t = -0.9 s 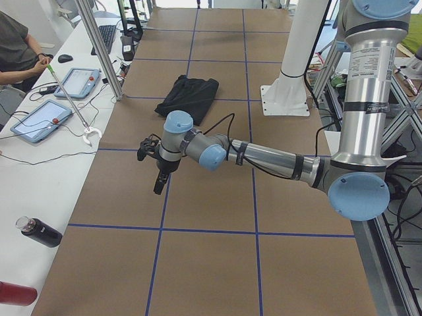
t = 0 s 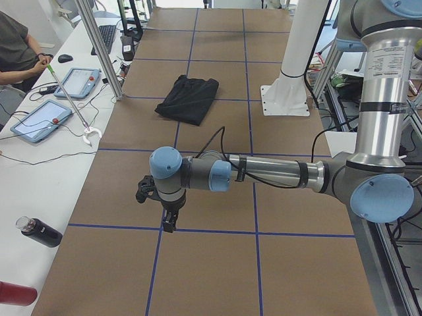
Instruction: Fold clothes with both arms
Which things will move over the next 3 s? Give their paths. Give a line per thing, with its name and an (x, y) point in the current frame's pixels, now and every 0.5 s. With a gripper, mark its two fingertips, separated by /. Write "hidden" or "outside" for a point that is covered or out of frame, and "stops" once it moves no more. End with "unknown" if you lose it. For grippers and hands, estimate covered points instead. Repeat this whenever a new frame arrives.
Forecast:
robot's right gripper: (209, 8)/(209, 3) (212, 8)/(213, 3) (214, 6)/(215, 1) stops

